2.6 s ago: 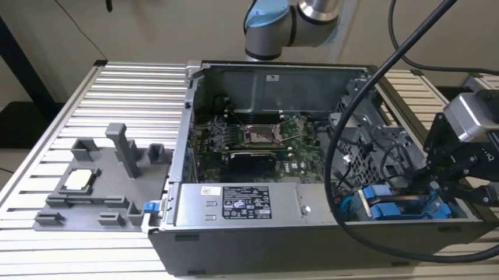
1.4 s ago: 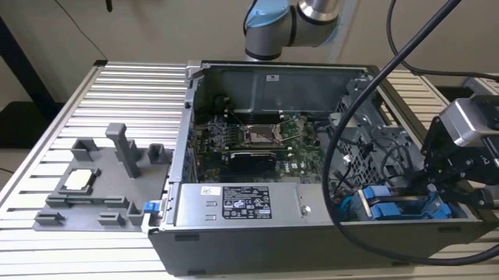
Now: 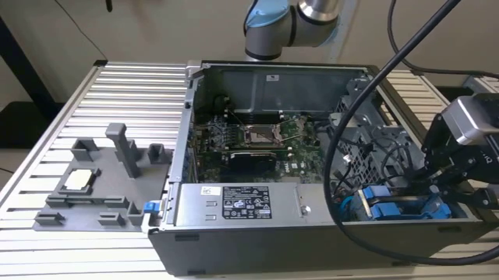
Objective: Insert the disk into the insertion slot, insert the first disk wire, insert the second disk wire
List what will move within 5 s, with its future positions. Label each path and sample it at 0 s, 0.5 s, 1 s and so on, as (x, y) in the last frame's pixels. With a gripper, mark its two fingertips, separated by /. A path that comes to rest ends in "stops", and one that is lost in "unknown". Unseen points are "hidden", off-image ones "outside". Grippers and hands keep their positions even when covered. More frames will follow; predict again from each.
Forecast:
gripper: (416, 176)/(421, 187) (421, 171)/(426, 182) (424, 167)/(429, 179) (427, 164)/(433, 175) (429, 162)/(434, 173) (432, 158)/(438, 169) (433, 157)/(439, 168) (427, 150)/(433, 161) (422, 142)/(427, 153) (417, 136)/(422, 146) (410, 136)/(414, 146)

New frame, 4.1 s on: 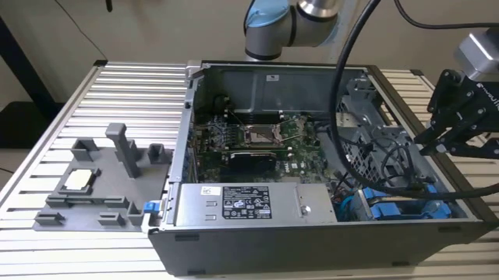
gripper: (420, 141)/(426, 151) (417, 136)/(422, 146) (407, 136)/(412, 146) (393, 136)/(398, 146) (380, 136)/(384, 146) (372, 136)/(375, 147) (373, 143)/(377, 153) (374, 144)/(378, 154) (373, 143)/(378, 153) (372, 144)/(377, 154) (365, 141)/(370, 151)

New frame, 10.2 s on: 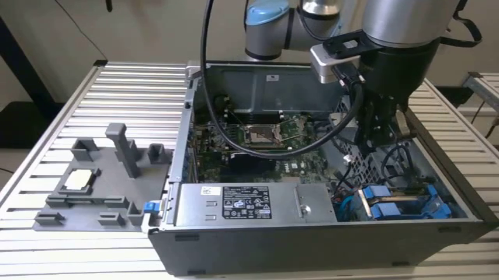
black disk wire with connector: (345, 142) (345, 142) (345, 142) (347, 140) (347, 140) (348, 141) (351, 142) (355, 145) (360, 148) (364, 151) (366, 152)
gripper: (363, 143)/(368, 150) (363, 142)/(368, 149) (362, 142)/(368, 149) (363, 143)/(367, 148) (364, 144)/(366, 147) (364, 144)/(366, 147) (368, 148)/(370, 151) (373, 154)/(375, 157) (379, 159)/(381, 162) (384, 165)/(387, 168) (387, 168)/(389, 171)

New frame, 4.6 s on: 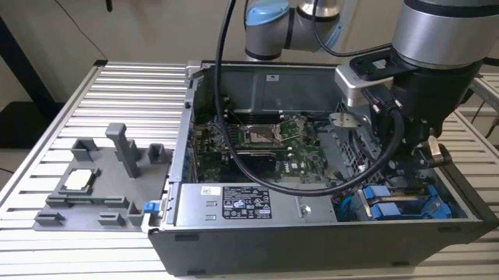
gripper: (385, 166)/(388, 169) (387, 168)/(389, 171) (384, 163)/(386, 166) (383, 161)/(385, 164) (384, 162)/(386, 166) (389, 163)/(391, 166) (393, 164)/(395, 168) (397, 169)/(399, 172) (402, 176)/(404, 179) (403, 177)/(405, 181) (401, 174)/(403, 177)

